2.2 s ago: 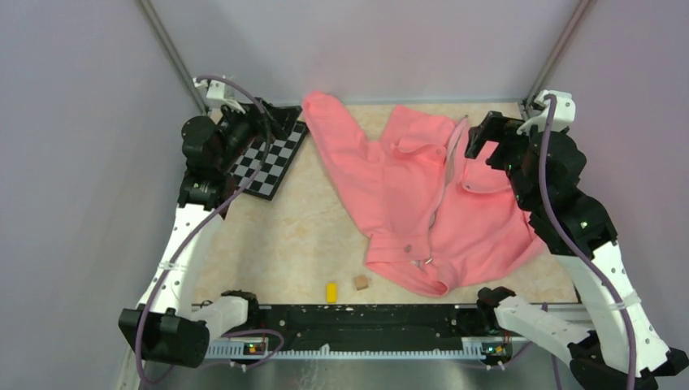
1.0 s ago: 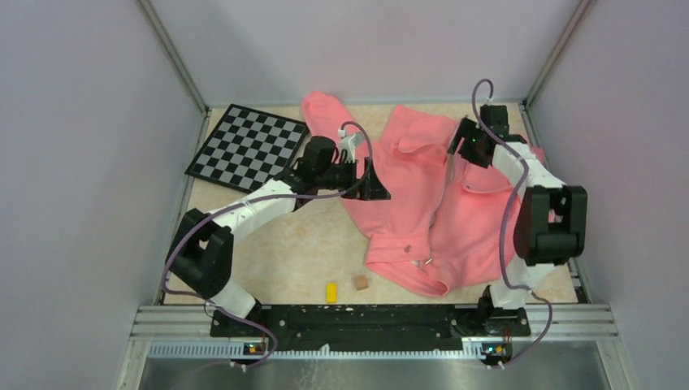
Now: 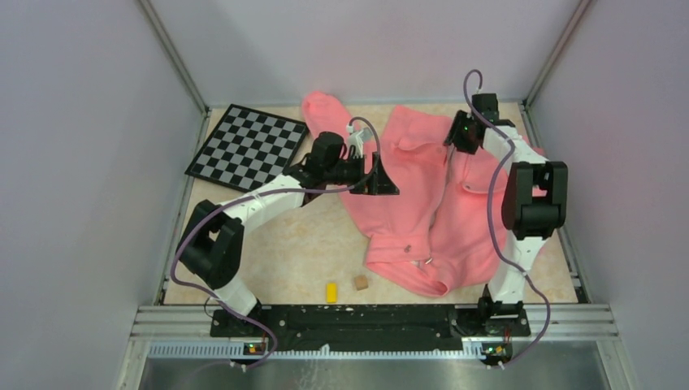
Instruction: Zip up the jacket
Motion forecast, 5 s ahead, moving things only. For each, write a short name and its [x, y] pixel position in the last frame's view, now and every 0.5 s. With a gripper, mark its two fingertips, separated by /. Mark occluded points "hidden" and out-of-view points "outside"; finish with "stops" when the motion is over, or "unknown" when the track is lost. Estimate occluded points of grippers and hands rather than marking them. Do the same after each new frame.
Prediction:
robot's left gripper: [381, 191]/[398, 191] [379, 191]/[397, 193] [378, 191]/[397, 193] [380, 183]/[398, 185] [381, 184]/[399, 185] [381, 186]/[399, 188] [381, 186]/[399, 188] [373, 176]/[391, 177] [381, 162]/[396, 158] [380, 161]/[392, 154] [379, 157]/[391, 153]
robot's right gripper: [445, 144]/[456, 149] [447, 128]/[456, 134] [447, 132]/[447, 132] [443, 119]/[444, 119] [451, 125]/[463, 130] [448, 134]/[456, 135] [448, 128]/[448, 128] [437, 110]/[437, 110] [418, 157]/[418, 157] [405, 186]/[406, 186] [415, 164]/[420, 167]

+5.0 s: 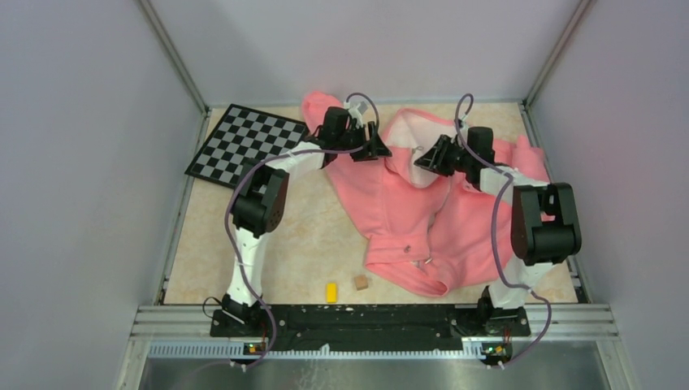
robot's left gripper: [378, 156]/[391, 154] [380, 140]/[392, 139] [376, 142]/[392, 142] [382, 133]/[390, 138] [393, 147]/[393, 150] [396, 149]/[396, 150] [395, 155]/[395, 155] [393, 160]/[393, 160] stops
robot's right gripper: [415, 163]/[421, 166] [411, 156]/[416, 160] [407, 141]/[407, 141] [399, 138]/[399, 138] [398, 141]/[398, 141] [397, 147]/[397, 147] [397, 149]/[400, 153] [396, 149]/[401, 158] [391, 144]/[393, 155] [375, 118]/[381, 126] [411, 127]/[420, 132]

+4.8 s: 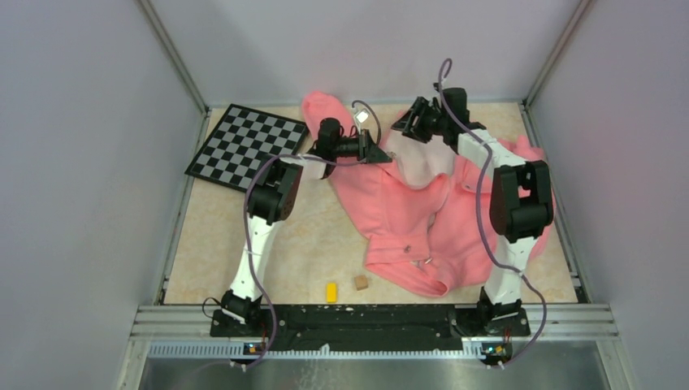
robot's right gripper: [394, 127]/[403, 133] [458, 130]/[468, 135] [466, 134]/[474, 140] [468, 129]/[470, 131] [466, 125]/[467, 126] [440, 132]/[440, 132] [412, 156]/[412, 156] [405, 165]/[405, 165] [405, 173]/[405, 173] stops

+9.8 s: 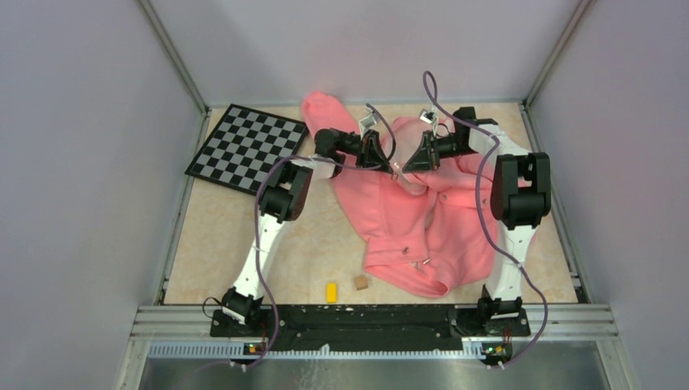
robot's right gripper: [402, 170]/[402, 170] [402, 172]/[402, 172] [401, 169]/[401, 169] [401, 169]/[401, 169] [401, 171]/[401, 171] [401, 170]/[401, 170] [401, 170]/[401, 170] [401, 167]/[401, 167] [399, 167]/[399, 167] [398, 160]/[398, 160] [399, 152]/[399, 152]

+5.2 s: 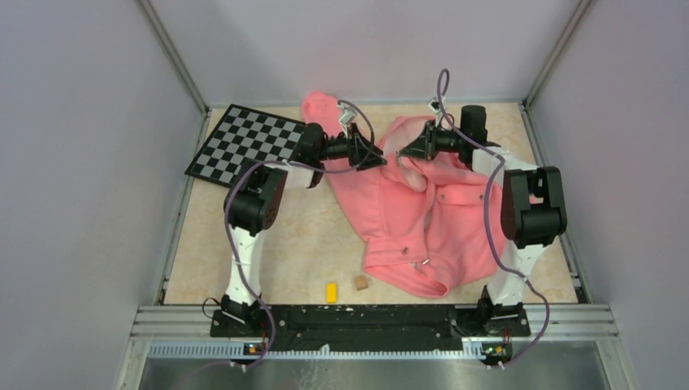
robot's left gripper: [384, 152]/[387, 161] [366, 152]/[378, 158] [388, 164]/[396, 167] [396, 153]/[403, 156] [399, 150]/[406, 153] [403, 154]/[407, 155] [400, 159]/[404, 160] [401, 158]/[403, 159] [401, 160]/[401, 160] [403, 161]/[404, 161] [399, 155]/[404, 157]

